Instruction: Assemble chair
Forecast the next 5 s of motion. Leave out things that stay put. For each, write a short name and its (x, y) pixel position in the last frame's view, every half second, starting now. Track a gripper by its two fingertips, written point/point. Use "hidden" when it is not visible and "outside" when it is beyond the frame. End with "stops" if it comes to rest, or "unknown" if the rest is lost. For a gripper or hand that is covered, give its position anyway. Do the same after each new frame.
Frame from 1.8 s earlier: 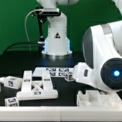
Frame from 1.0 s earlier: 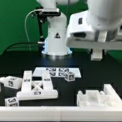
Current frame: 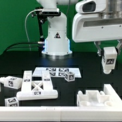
white chair leg: (109, 59) (102, 73) (105, 76) (106, 82) (108, 86) (113, 87) (113, 88) (112, 88) (112, 89) (112, 91) (112, 92)
gripper: (104, 56)/(114, 55) (96, 68)/(107, 67) (98, 70)/(109, 69) (102, 79)/(112, 78) (100, 81)/(111, 80) (109, 82)/(120, 80) (106, 83)/(117, 81) (106, 83)/(116, 82) (105, 82)/(116, 81) (105, 86)/(115, 85) (106, 87)/(116, 85)

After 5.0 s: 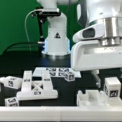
white chair leg: (112, 92) (112, 92) (112, 93) (113, 92) (110, 91) (110, 91) (110, 91) (110, 91) (112, 91) stops
gripper: (106, 87)/(116, 85) (103, 84)/outside (101, 86)/outside (108, 85)/(119, 85) (106, 83)/(116, 85) (106, 83)/(116, 86) (99, 81)/outside (102, 85)/outside (108, 83)/(118, 83) (105, 83)/(116, 85) (106, 82)/(116, 85)

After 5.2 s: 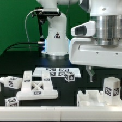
gripper: (99, 82)/(118, 85) (95, 84)/(121, 83) (101, 84)/(119, 82) (106, 84)/(117, 84) (107, 83)/(116, 86) (106, 82)/(115, 87) (102, 83)/outside (100, 87)/outside (106, 87)/(118, 87) (106, 87)/(115, 90) (106, 86)/(113, 89)

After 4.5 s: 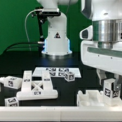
gripper: (106, 87)/(115, 90) (106, 86)/(113, 89) (101, 85)/outside (101, 89)/outside (107, 89)/(118, 89) (109, 88)/(117, 91) (108, 87)/(118, 91) (100, 86)/outside (101, 89)/outside (107, 89)/(118, 90) (111, 87)/(116, 91)

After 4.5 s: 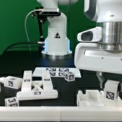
white chair leg: (111, 94) (111, 94) (112, 94) (112, 94) (111, 94) (111, 94) (110, 94) (110, 94) (109, 94) stops
white chair seat: (98, 101) (98, 101) (98, 101) (98, 101) (98, 100) (98, 100) (97, 100) (97, 100) (96, 100) stops
gripper: (107, 89)/(118, 90) (111, 87)/(116, 91) (112, 87)/(117, 91) (108, 85)/outside (101, 88)/outside (107, 89)/(119, 89) (107, 87)/(115, 90) (109, 86)/(112, 90) (107, 86)/(107, 90) (106, 81)/(107, 89) (101, 70)/(104, 76)

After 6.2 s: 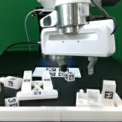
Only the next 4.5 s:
white chair leg: (11, 82) (11, 82) (11, 82) (11, 82) (11, 82) (11, 82) (11, 82) (11, 82) (11, 81) (10, 80)
gripper: (68, 72)/(87, 75) (51, 71)/(75, 70) (41, 73)/(62, 69) (33, 75)/(48, 69) (10, 77)/(23, 70) (8, 77)/(21, 70) (6, 78)/(18, 71) (4, 83)/(14, 74) (6, 85)/(14, 78) (6, 82)/(11, 78)

